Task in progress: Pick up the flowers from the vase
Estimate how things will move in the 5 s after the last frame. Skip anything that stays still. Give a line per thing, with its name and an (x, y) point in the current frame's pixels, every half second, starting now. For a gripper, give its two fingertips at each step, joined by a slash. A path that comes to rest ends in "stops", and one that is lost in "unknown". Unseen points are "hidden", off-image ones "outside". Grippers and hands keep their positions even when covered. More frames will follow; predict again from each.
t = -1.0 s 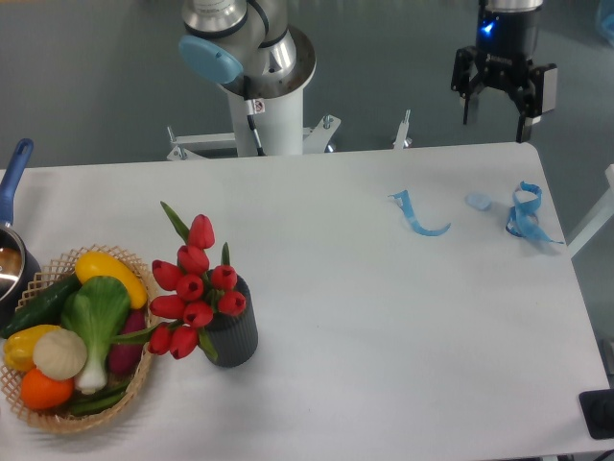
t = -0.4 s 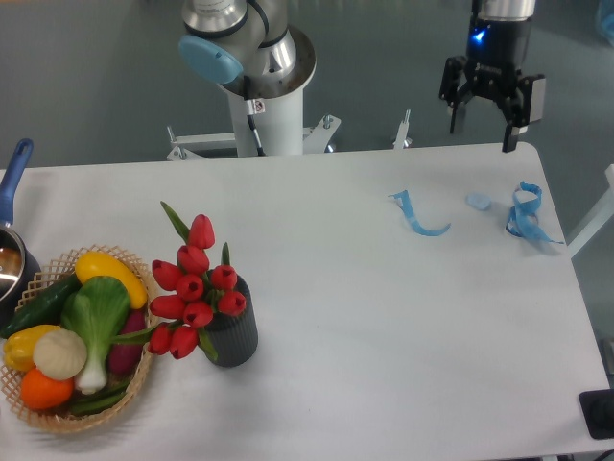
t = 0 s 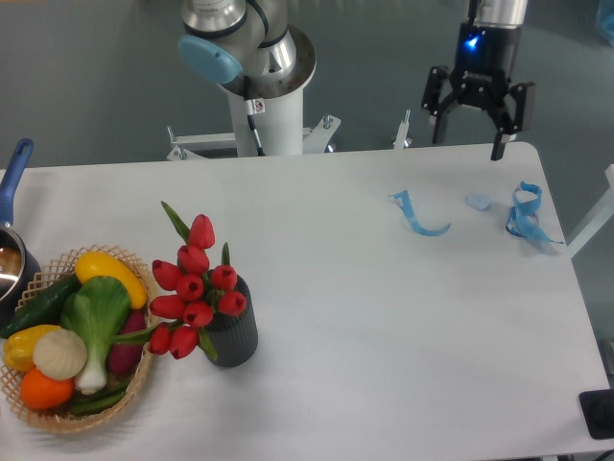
red tulip bouquet: (192, 292) (192, 292) (192, 292) (192, 292) (192, 292) (192, 292) (192, 292) (191, 292) (187, 292) (192, 292) (180, 254)
gripper: (496, 156)/(441, 142) (450, 185)/(394, 166) (377, 225)/(326, 196) (290, 260)/(251, 222) (263, 271)/(225, 230) (261, 296)/(220, 254) (252, 310)/(213, 266) (232, 319)/(196, 273) (216, 320)/(193, 289) (213, 315)/(200, 298) (196, 276)/(176, 256)

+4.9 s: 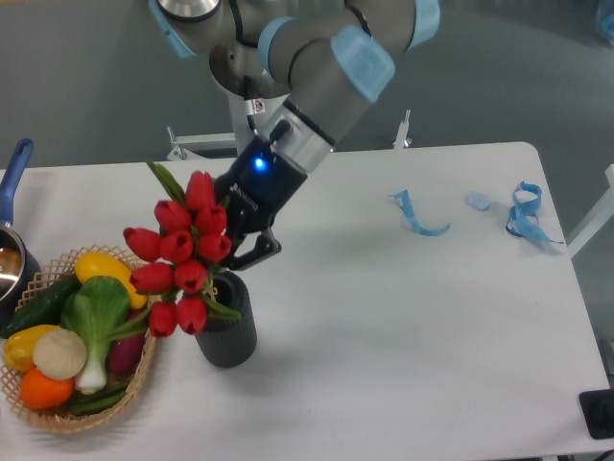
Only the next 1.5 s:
red tulip bouquet: (181, 257) (176, 224) (224, 191) (422, 194)
gripper: (198, 281)/(181, 262) (189, 258)/(166, 237) (217, 232)/(189, 211) (448, 231)/(414, 218)

